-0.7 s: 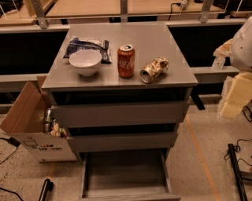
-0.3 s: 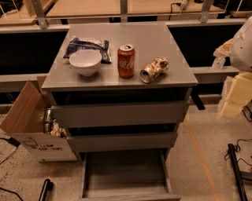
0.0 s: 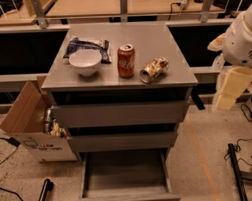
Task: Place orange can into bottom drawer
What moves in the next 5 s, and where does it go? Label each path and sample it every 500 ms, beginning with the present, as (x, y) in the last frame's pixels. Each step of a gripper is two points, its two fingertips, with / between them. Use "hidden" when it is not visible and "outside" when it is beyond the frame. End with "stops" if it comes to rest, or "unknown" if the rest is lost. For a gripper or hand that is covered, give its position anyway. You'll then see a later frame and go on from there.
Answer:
crushed orange can: (154, 70) (154, 70) (154, 70) (154, 70) (155, 70) (155, 71) (159, 70) (165, 68) (165, 71) (161, 79) (157, 93)
robot gripper: (208, 48)/(220, 109) (189, 34)/(207, 90) (169, 34)/(192, 79) (153, 42)/(178, 75) (151, 52)/(171, 78) (149, 62)/(164, 80) (152, 64)/(164, 80) (158, 63)/(168, 79) (157, 65)/(167, 82) (155, 73)/(163, 90) (152, 87)/(158, 104)

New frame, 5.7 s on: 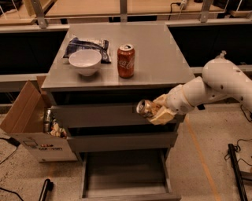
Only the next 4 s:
crushed orange can: (152, 111) (160, 134) (163, 142) (155, 145) (146, 156) (143, 164) (141, 170) (137, 176) (135, 180)
robot gripper: (149, 106)/(152, 122) (156, 128)/(159, 144) (158, 135)/(161, 151) (151, 139)/(153, 154) (143, 151)/(144, 164) (140, 159)/(141, 172) (138, 164)/(138, 178) (135, 170)/(135, 183) (139, 165)/(141, 192)

